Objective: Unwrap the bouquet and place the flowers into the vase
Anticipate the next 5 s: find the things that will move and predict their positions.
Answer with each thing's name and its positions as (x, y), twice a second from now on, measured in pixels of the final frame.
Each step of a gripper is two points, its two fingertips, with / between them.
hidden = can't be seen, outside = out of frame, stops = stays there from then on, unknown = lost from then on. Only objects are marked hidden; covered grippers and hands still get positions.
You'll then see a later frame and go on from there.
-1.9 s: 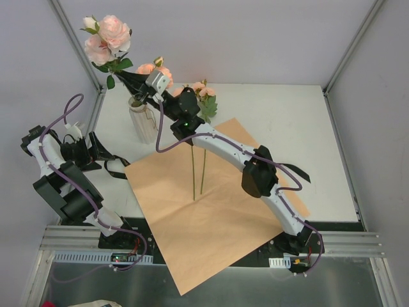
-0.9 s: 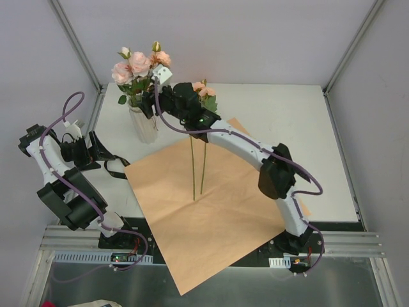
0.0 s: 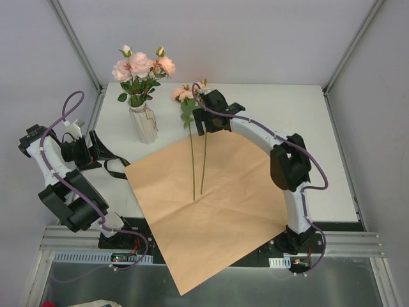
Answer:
peach rose stem: (205, 131) (205, 131) (205, 131) (206, 131) (214, 116) (187, 59) (149, 45) (129, 43) (124, 51) (122, 61) (119, 82)
robot's right gripper: (201, 132)/(218, 127) (204, 129)/(214, 128) (203, 133)/(210, 132) (208, 132)/(208, 132) (215, 117)/(215, 117) (187, 73)/(187, 72) (137, 58)/(137, 57) (127, 53)/(128, 52) (129, 60)/(129, 60) (131, 87)/(132, 87) (142, 111)/(151, 102)

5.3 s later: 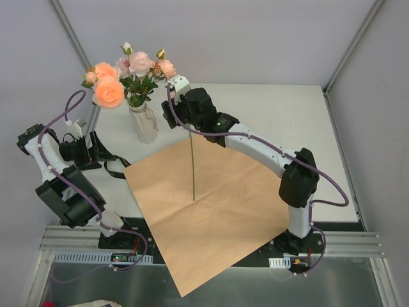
peach rose stem: (190, 136) (190, 136) (190, 136) (190, 136) (190, 136) (194, 134) (198, 107) (186, 74) (167, 44) (149, 35) (143, 40)
robot's right gripper: (165, 115)/(177, 106) (190, 130)/(202, 125) (189, 130)/(201, 127) (187, 131)/(196, 129) (190, 140)/(196, 138) (195, 137)/(196, 137) (196, 109)/(196, 109) (195, 87)/(195, 87) (166, 51)/(166, 50) (141, 53)/(141, 52) (140, 50)/(141, 49)

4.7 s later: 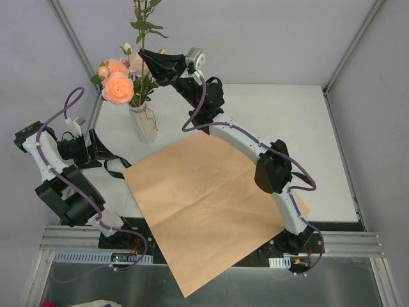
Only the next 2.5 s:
peach rose stem: (123, 95) (123, 95) (114, 96) (112, 99) (132, 107) (132, 97)
peach rose stem: (143, 38) (143, 41) (136, 56) (135, 60) (130, 62) (128, 66)
robot's right gripper: (140, 51)/(141, 50) (140, 50)/(140, 50) (137, 79)/(137, 79) (138, 89)/(138, 88) (138, 96)/(138, 95) (137, 99)/(138, 98)

